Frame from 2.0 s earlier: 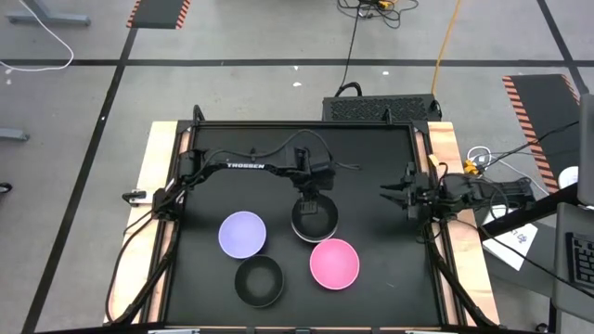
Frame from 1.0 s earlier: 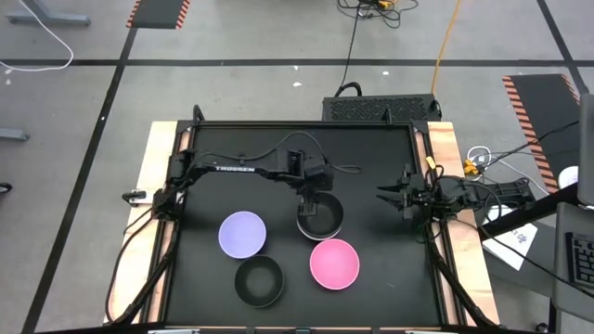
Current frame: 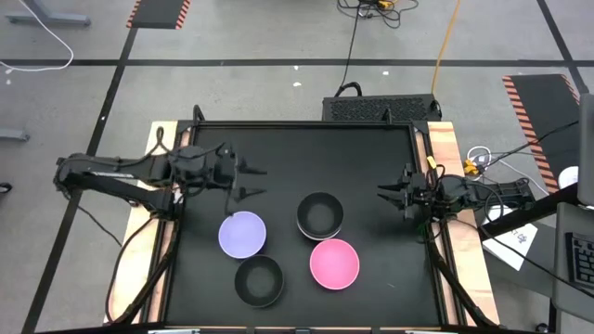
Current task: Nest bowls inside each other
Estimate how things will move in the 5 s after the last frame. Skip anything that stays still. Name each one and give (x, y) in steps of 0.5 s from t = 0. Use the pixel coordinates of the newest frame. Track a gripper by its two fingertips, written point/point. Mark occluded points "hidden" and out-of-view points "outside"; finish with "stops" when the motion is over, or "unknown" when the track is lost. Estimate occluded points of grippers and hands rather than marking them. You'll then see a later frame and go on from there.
left gripper: (268, 173)/(266, 190) (258, 166)/(259, 182) (241, 170)/(243, 185) (237, 176)/(239, 190) (235, 179)/(237, 193) stops
right gripper: (377, 186)/(377, 194) (377, 186)/(377, 194) (377, 186)/(377, 194) (377, 188)/(377, 195) (377, 188)/(377, 195) (378, 193)/(379, 201) (375, 209)/(380, 219) (368, 222)/(376, 232) (364, 225)/(368, 234) (360, 228)/(365, 238) (353, 231)/(357, 243)

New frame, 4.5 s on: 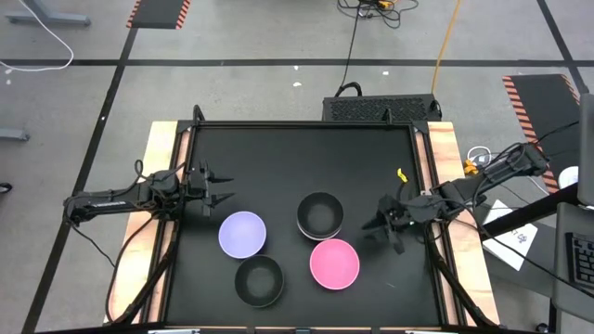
pink bowl: (334, 263) (334, 263) (334, 263) (334, 263) (334, 263) (334, 263) (334, 263) (341, 267) (342, 266) (336, 243) (342, 232)
right gripper: (360, 228)/(365, 238) (353, 231)/(357, 243) (347, 233)/(350, 249) (341, 236)/(343, 254) (338, 236)/(341, 255) (337, 237)/(340, 255) (337, 239)/(340, 256) (339, 247)/(341, 254) (343, 246)/(344, 250) (338, 222)/(339, 226) (344, 210)/(345, 213)

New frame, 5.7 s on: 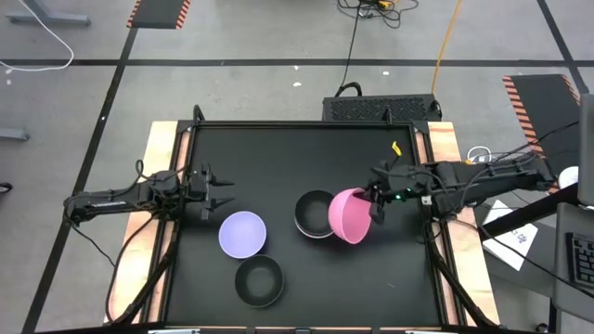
pink bowl: (350, 216) (344, 209) (337, 203) (331, 202) (325, 202) (321, 204) (322, 206) (320, 211) stops
right gripper: (353, 192)/(354, 196) (346, 187)/(347, 191) (340, 182)/(340, 186) (334, 182)/(334, 186) (328, 183)/(328, 187) (324, 186)/(324, 189) (323, 189)/(323, 192) (320, 195)/(320, 199) stops

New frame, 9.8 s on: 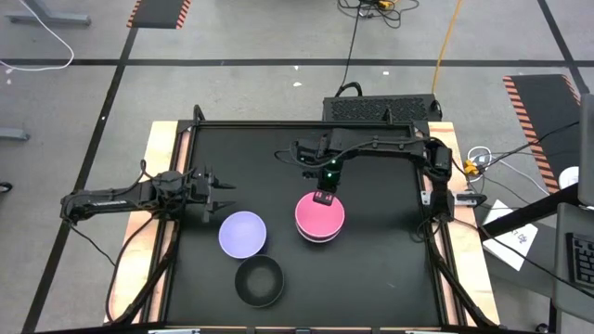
right gripper: (321, 198)/(321, 201) (321, 199)/(321, 203) (321, 199)/(321, 203) (320, 197)/(320, 203) (320, 191)/(319, 204) (323, 183)/(322, 198) (332, 175)/(331, 187) (357, 182)/(356, 192) (363, 191)/(364, 201) (369, 200)/(371, 210) (373, 207)/(377, 217)

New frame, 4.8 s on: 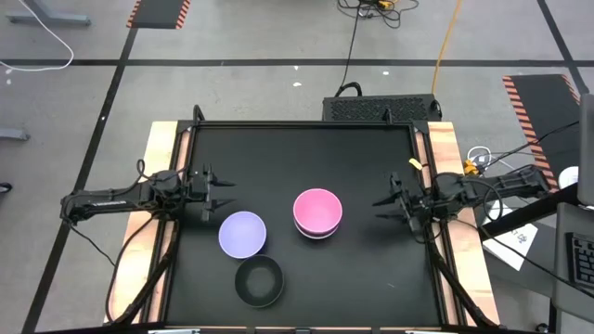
left gripper: (237, 185)/(237, 199) (237, 185)/(237, 199) (237, 185)/(237, 199) (237, 184)/(237, 199) (237, 183)/(237, 198) (243, 179)/(243, 193) (244, 192)/(243, 205) (237, 204)/(235, 218) (237, 210)/(235, 224) (236, 214)/(236, 225) (235, 217)/(235, 222)
right gripper: (372, 205)/(375, 215) (375, 209)/(380, 220) (378, 214)/(384, 225) (378, 216)/(385, 227) (374, 213)/(380, 224) stops

